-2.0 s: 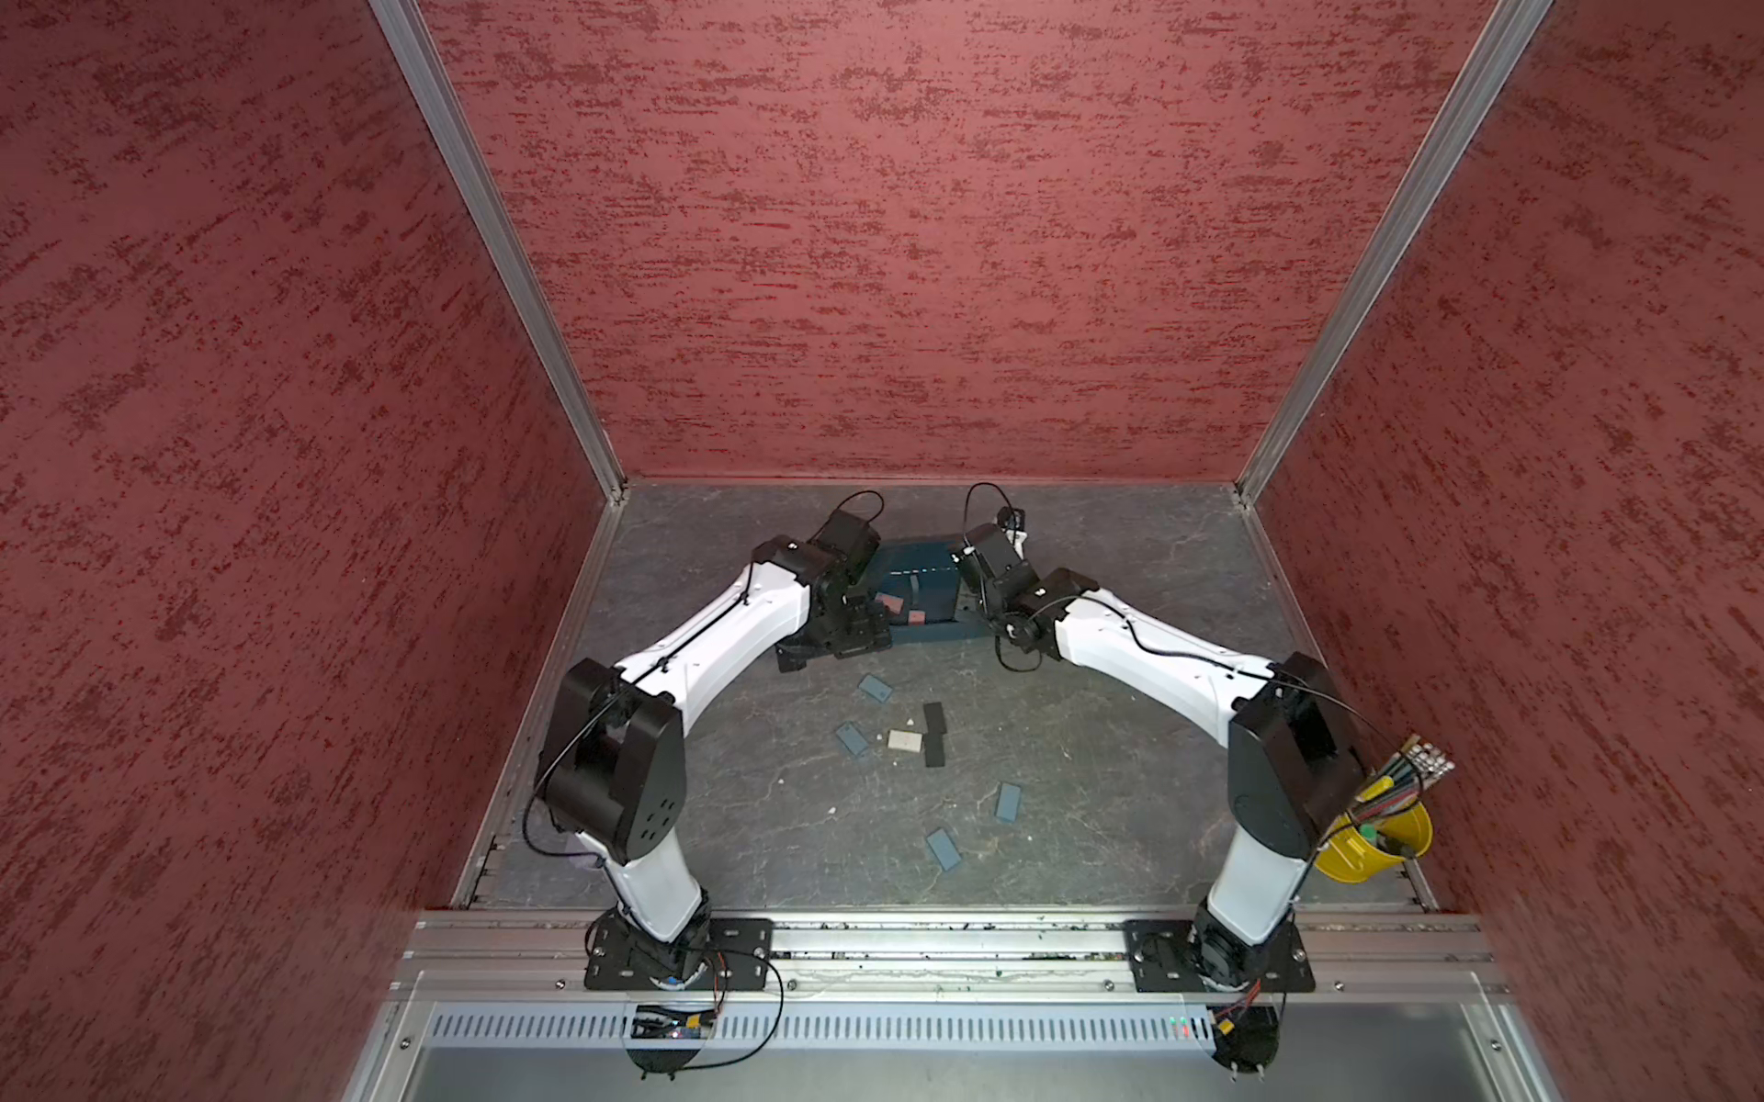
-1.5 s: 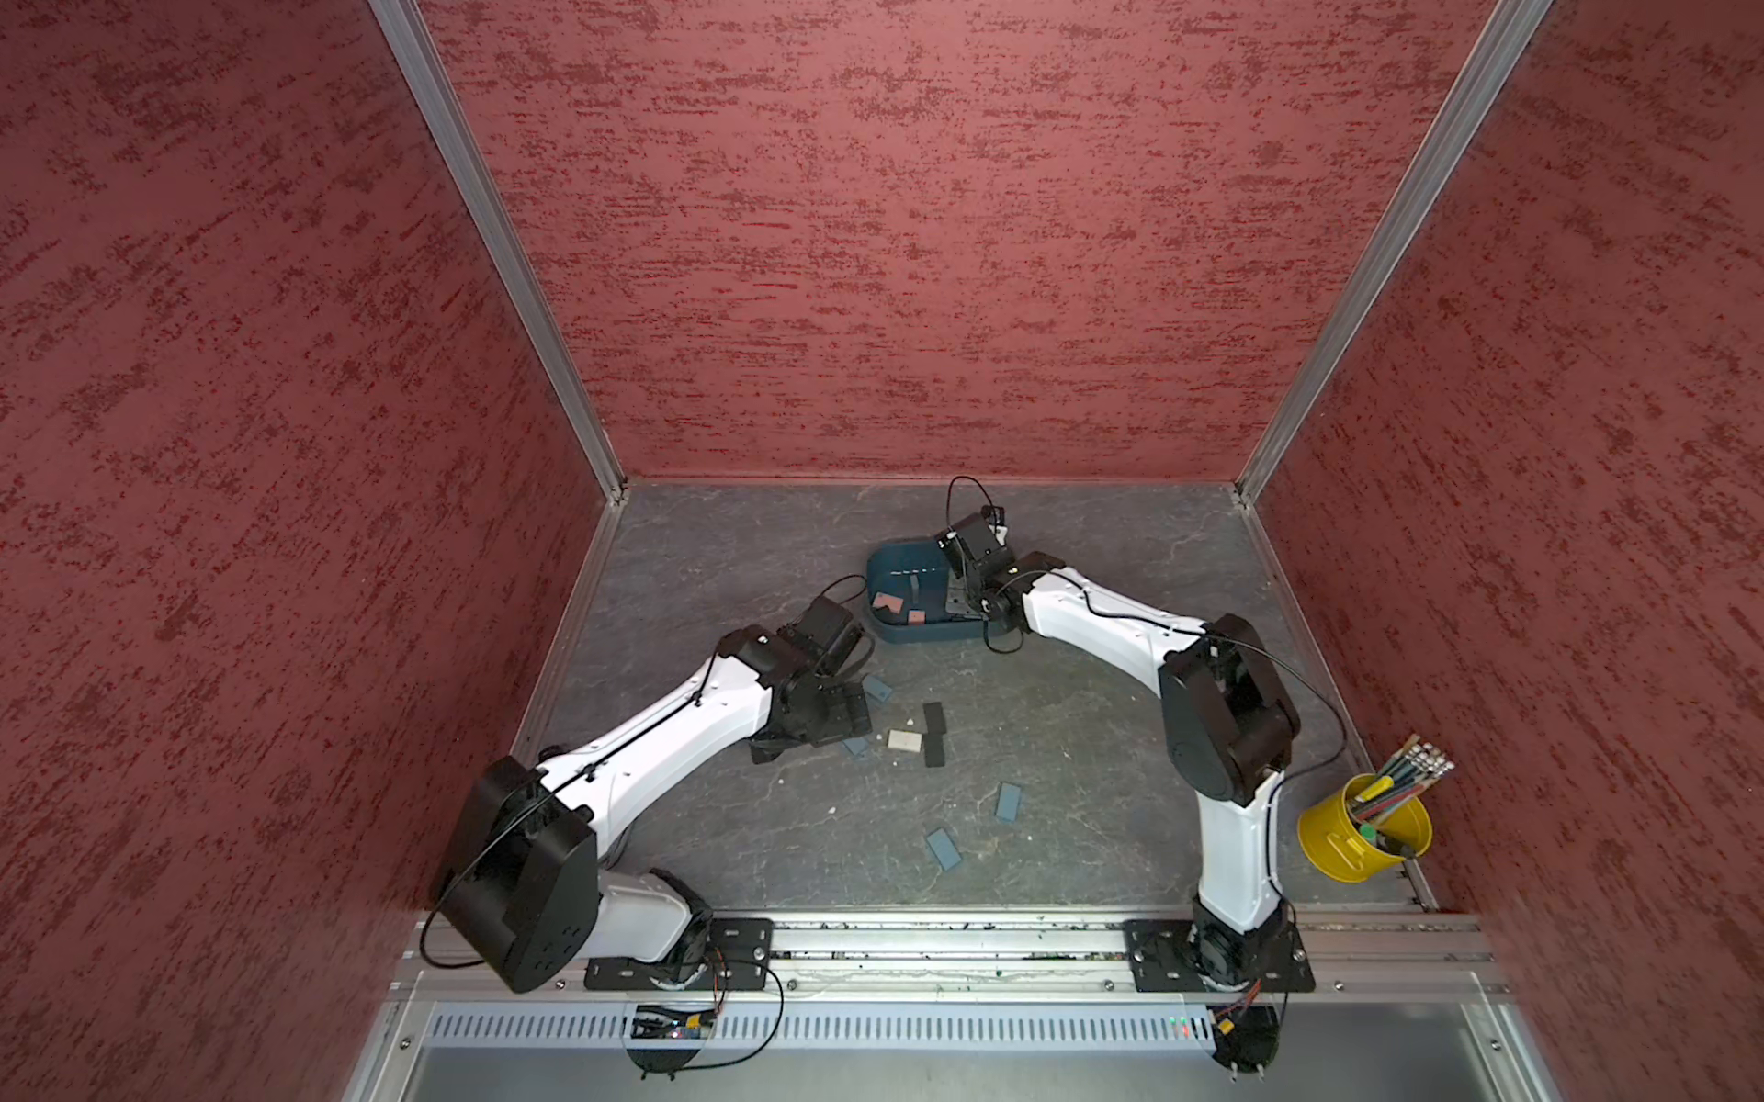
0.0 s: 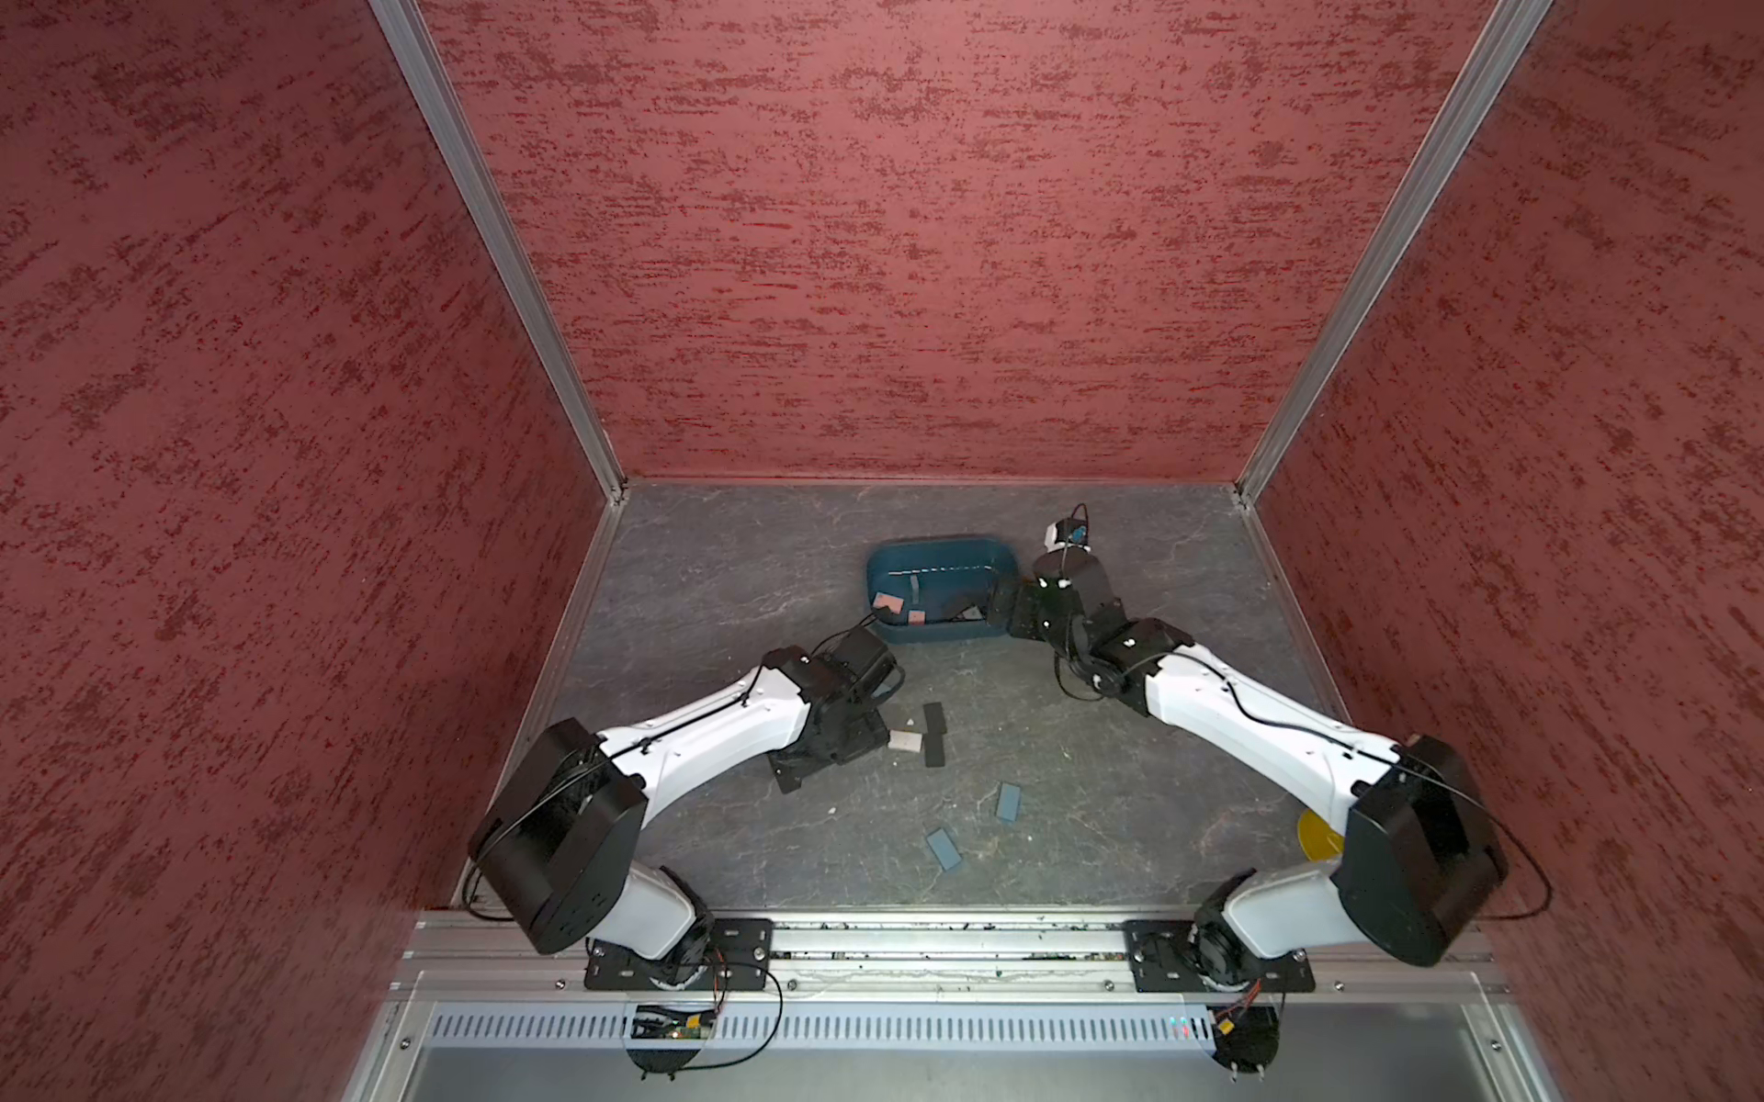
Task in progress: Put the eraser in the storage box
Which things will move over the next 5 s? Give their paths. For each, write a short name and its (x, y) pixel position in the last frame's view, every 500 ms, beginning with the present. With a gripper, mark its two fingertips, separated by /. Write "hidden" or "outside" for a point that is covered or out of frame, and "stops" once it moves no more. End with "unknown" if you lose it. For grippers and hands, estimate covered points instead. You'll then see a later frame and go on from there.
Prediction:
robot's left gripper: (801, 774)/(867, 742) (822, 758)/(867, 733) (842, 750)/(869, 734) (847, 748)/(866, 737) (840, 758)/(856, 748) (834, 752)/(851, 744) (838, 721)/(856, 714) (858, 652)/(877, 647) (892, 578)/(910, 574) (896, 580)/(915, 578) (888, 590)/(922, 587)
robot's right gripper: (991, 585)/(1055, 593) (1008, 613)/(1070, 616) (1008, 624)/(1069, 625) (1005, 629)/(1066, 632) (1006, 650)/(1066, 656) (1007, 669)/(1067, 675) (1009, 677)/(1068, 684) (1010, 685)/(1070, 693) (999, 723)/(1062, 730) (987, 768)/(1049, 776) (983, 780)/(1040, 790)

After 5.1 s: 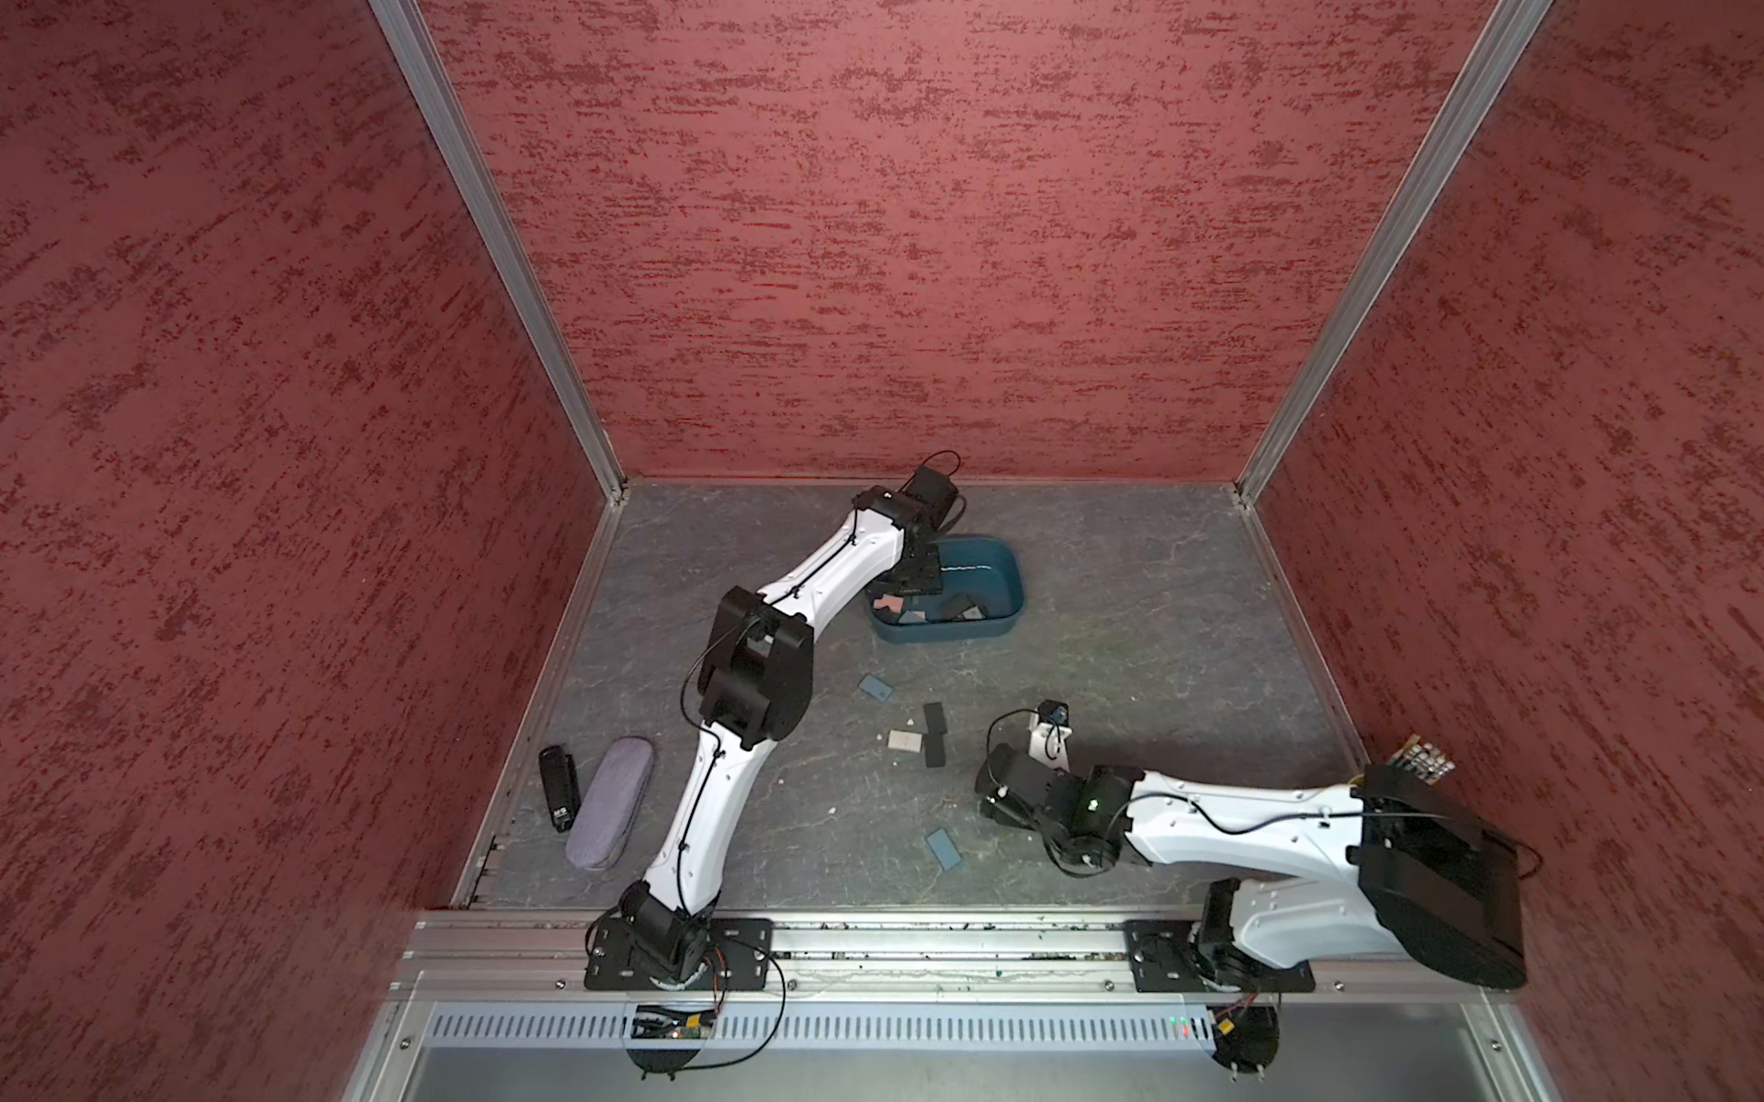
robot's left gripper: (883, 590)/(925, 587) (846, 585)/(914, 574) (833, 628)/(901, 614) (834, 627)/(902, 612) (835, 629)/(902, 613) (834, 628)/(901, 612) (833, 630)/(900, 612) (824, 654)/(891, 635) (809, 736)/(882, 715) (825, 813)/(901, 795) (866, 843)/(941, 825)
robot's right gripper: (985, 782)/(1039, 791) (981, 792)/(1028, 802) (985, 803)/(1020, 809) (989, 806)/(1016, 811) (993, 806)/(1012, 810) (995, 806)/(1011, 809) (986, 778)/(1002, 781) (975, 701)/(991, 704) (986, 602)/(1004, 605) (981, 583)/(996, 585) (972, 593)/(995, 595)

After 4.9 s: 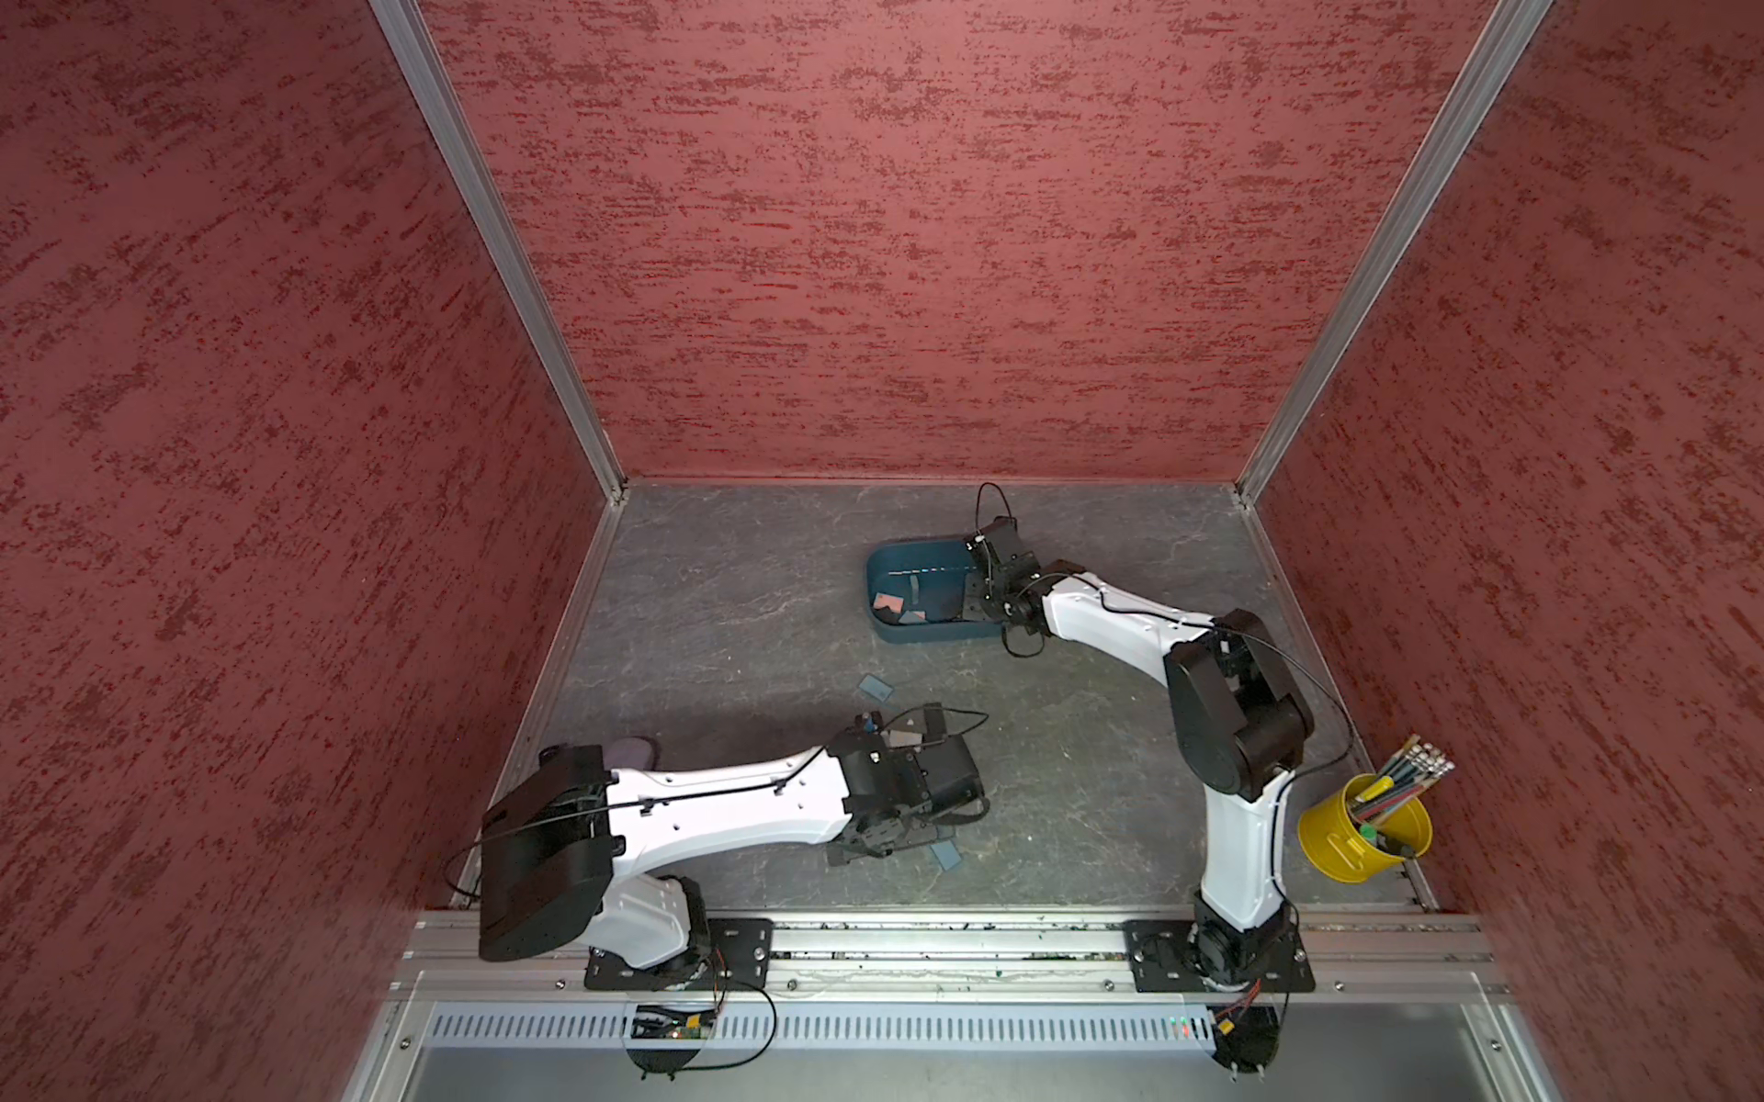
robot's left gripper: (856, 838)/(931, 820) (883, 856)/(957, 832) (901, 865)/(972, 839) (932, 865)/(982, 845) (935, 867)/(971, 851) (929, 871)/(955, 858) (927, 868)/(946, 860) (910, 848)/(927, 843) (900, 800)/(917, 795) (895, 684)/(912, 679) (906, 600)/(922, 597)
robot's right gripper: (975, 594)/(992, 596) (969, 575)/(1020, 580) (1018, 581)/(1082, 592) (1045, 601)/(1111, 612) (1064, 608)/(1130, 624) (1074, 613)/(1138, 633) (1073, 613)/(1137, 633) (1072, 613)/(1135, 634) stops

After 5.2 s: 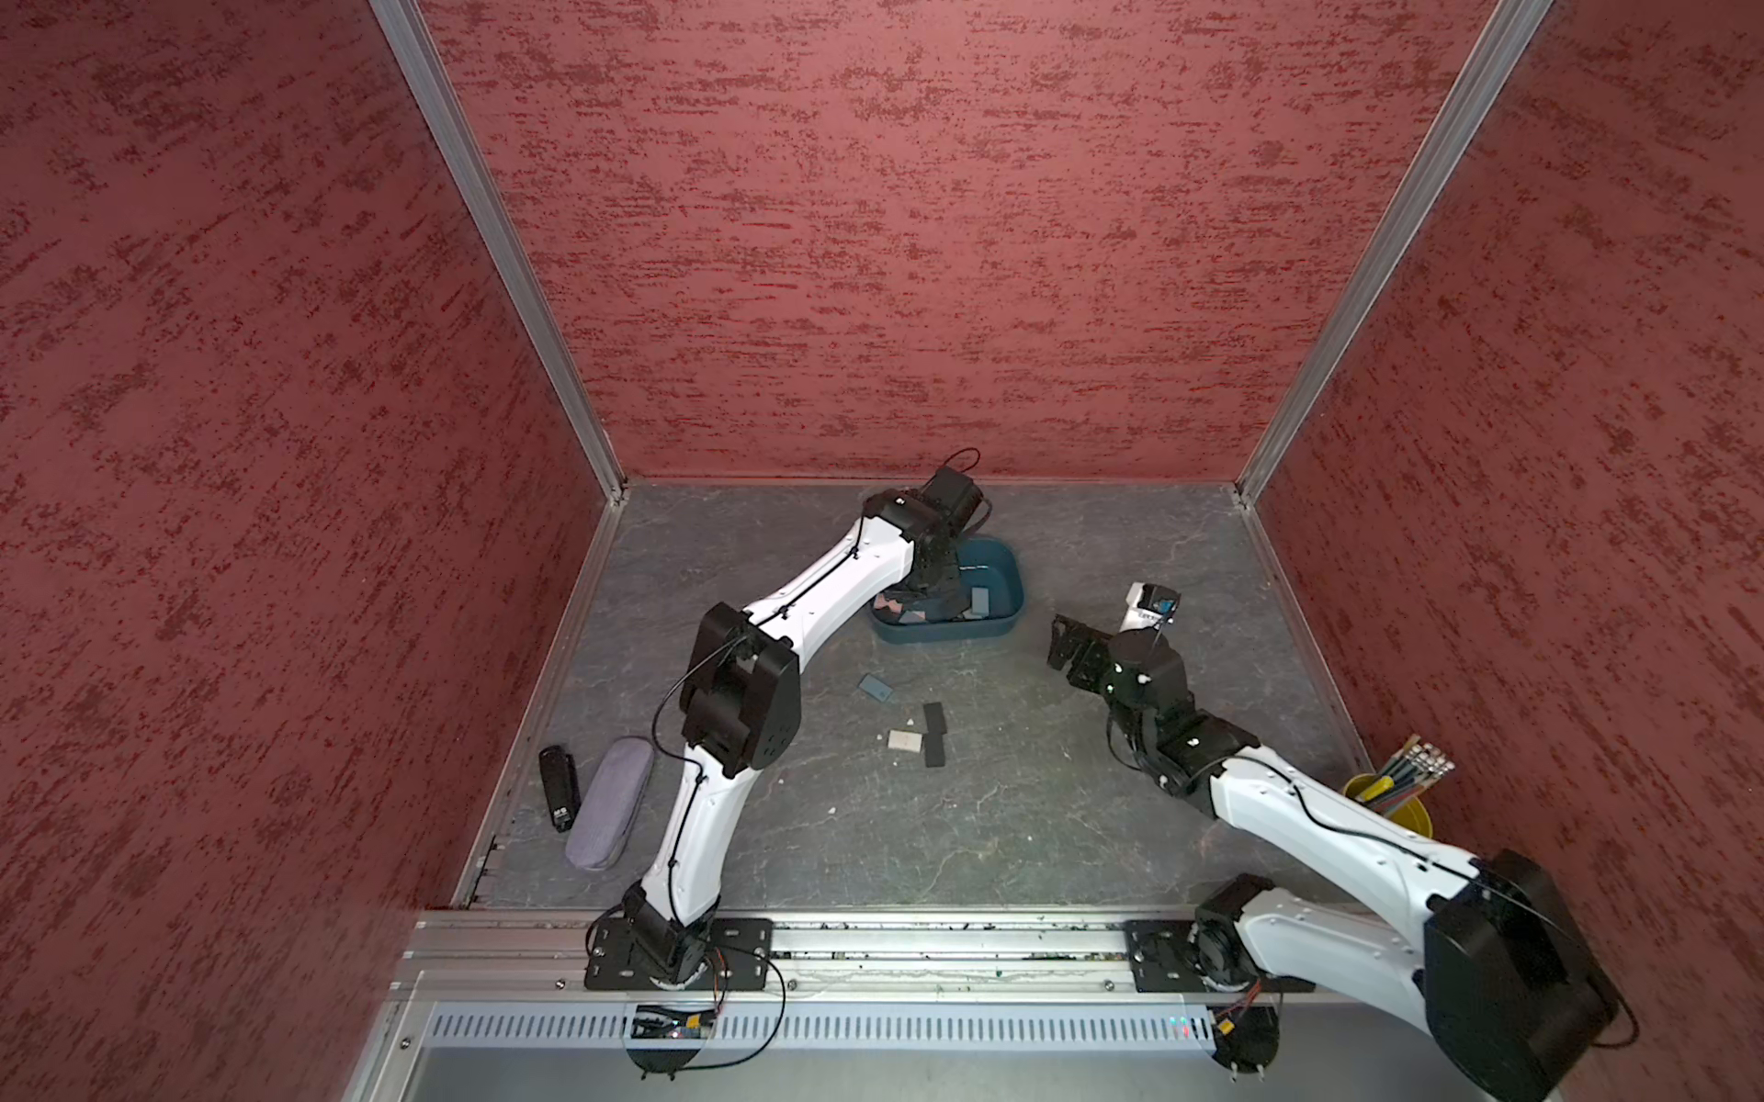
robot's left gripper: (915, 589)/(931, 587) (902, 595)/(919, 593) (893, 595)/(928, 591) (859, 575)/(926, 567) (784, 641)/(851, 621) (770, 637)/(833, 607) stops
robot's right gripper: (1058, 618)/(1119, 636) (1053, 621)/(1113, 638) (1048, 625)/(1108, 641) (1005, 650)/(1065, 658) (937, 707)/(997, 704) (899, 744)/(950, 738) (913, 751)/(952, 749) (925, 764)/(961, 761) (921, 761)/(951, 758) (919, 757)/(941, 754) (923, 754)/(934, 753)

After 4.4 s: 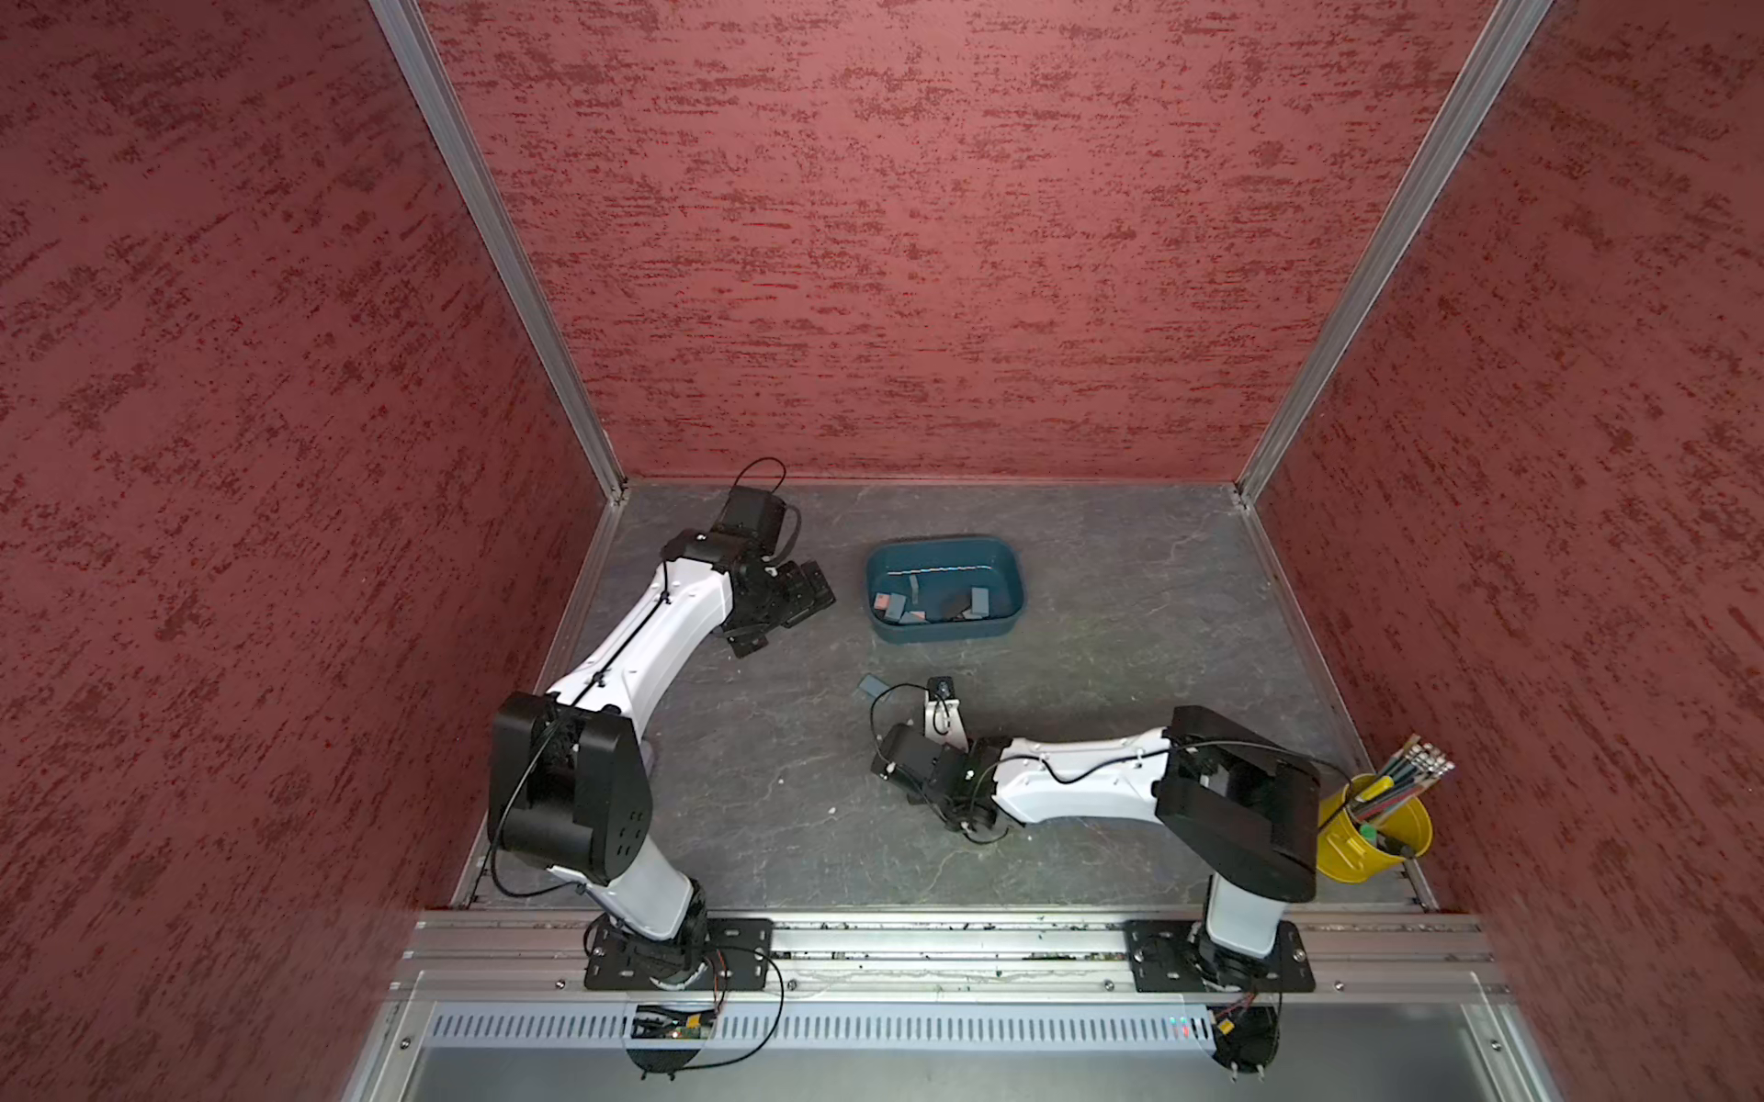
robot's left gripper: (768, 639)/(827, 603) (769, 638)/(828, 602) (769, 639)/(828, 603) (770, 639)/(828, 603) (770, 639)/(828, 603) (772, 641)/(830, 605) (773, 643)/(831, 607) (788, 654)/(849, 624) (829, 676)/(895, 664) (839, 693)/(904, 676) (844, 711)/(897, 674)
robot's right gripper: (920, 758)/(944, 755) (922, 755)/(934, 753) (928, 753)/(939, 752) (936, 732)/(946, 730) (943, 615)/(953, 615) (948, 569)/(957, 569) (937, 572)/(967, 571) (978, 531)/(1037, 537) (1023, 609)/(1091, 615) (1035, 620)/(1100, 626) (1022, 631)/(1085, 634)

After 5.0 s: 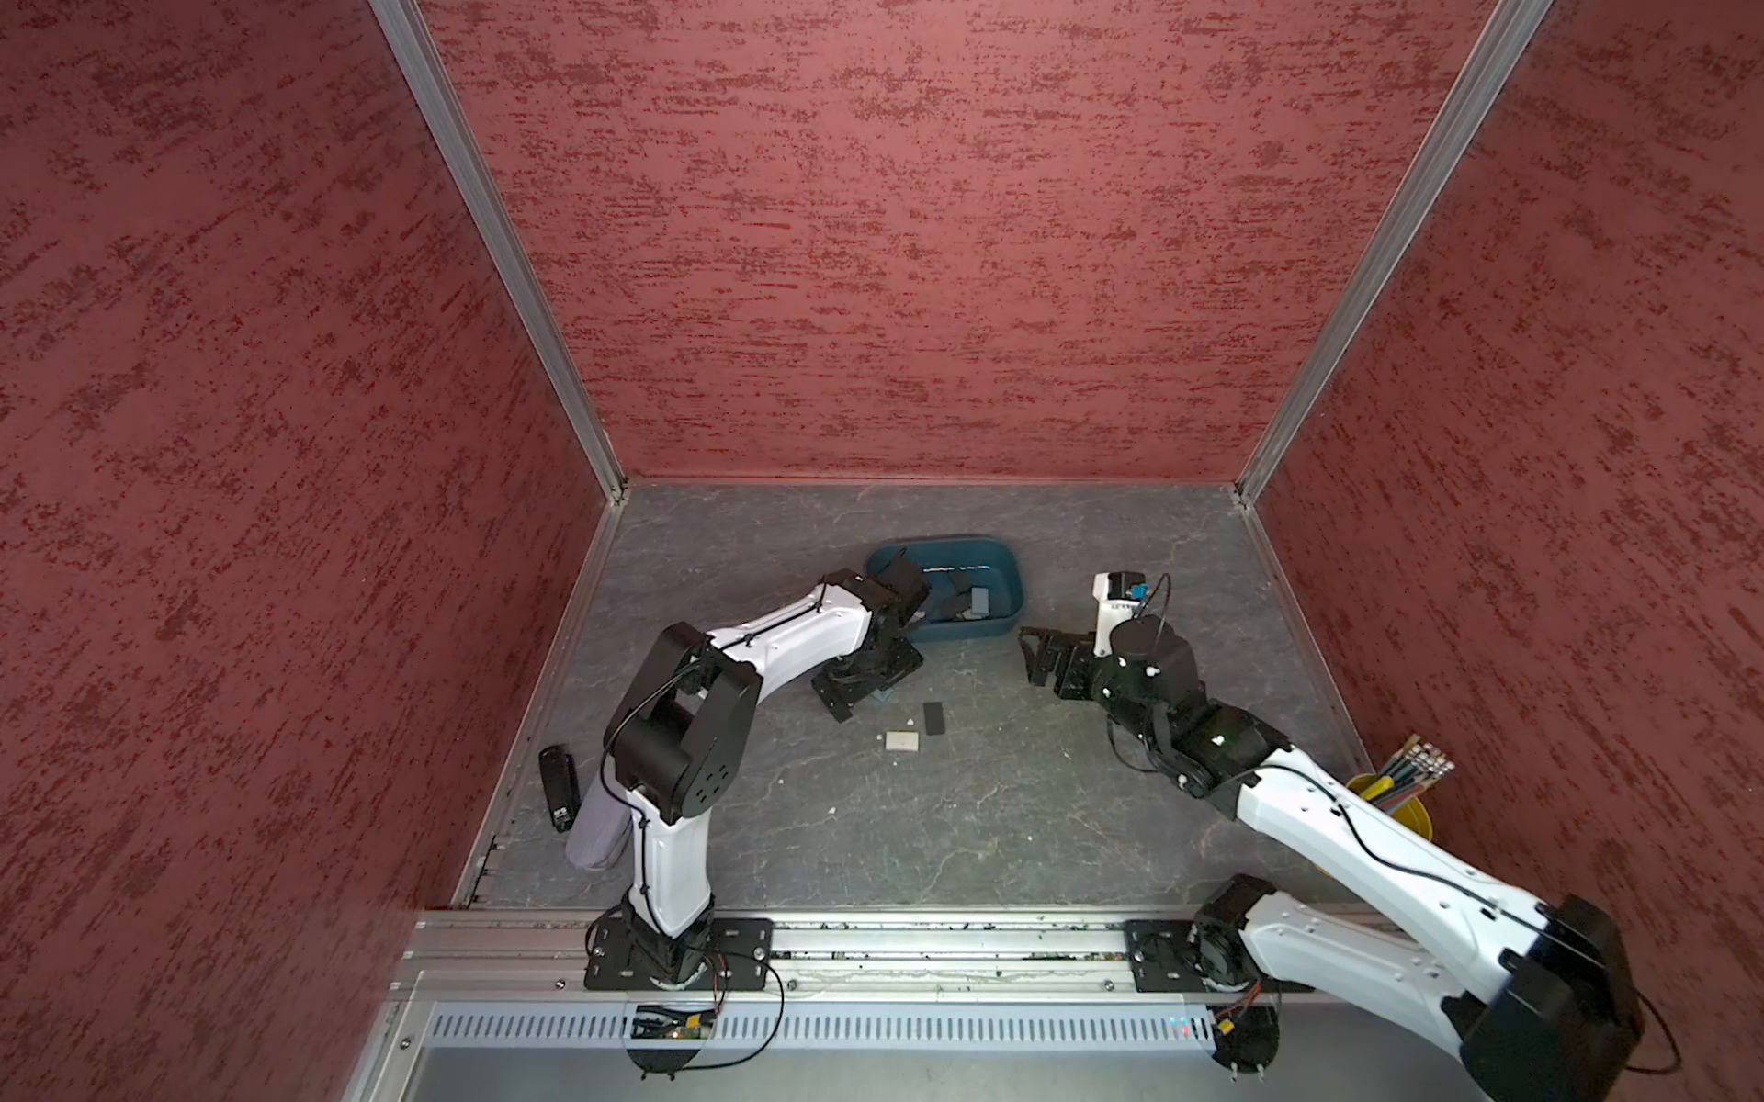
robot's left gripper: (844, 712)/(896, 676) (854, 708)/(891, 675) (860, 701)/(886, 674) (865, 699)/(885, 679) (866, 699)/(880, 686) (858, 707)/(871, 697) (839, 697)/(852, 690) (841, 659)/(856, 652) (874, 603)/(889, 599) (889, 582)/(905, 579) (878, 579)/(921, 575)
robot's right gripper: (1022, 631)/(1084, 633) (1017, 631)/(1078, 632) (1014, 633)/(1074, 633) (1013, 644)/(1071, 644) (1010, 651)/(1068, 651) (1002, 660)/(1059, 660) (995, 672)/(1052, 670) (988, 687)/(1044, 685) (979, 696)/(1034, 693) (968, 710)/(1023, 705) (957, 729)/(1013, 721)

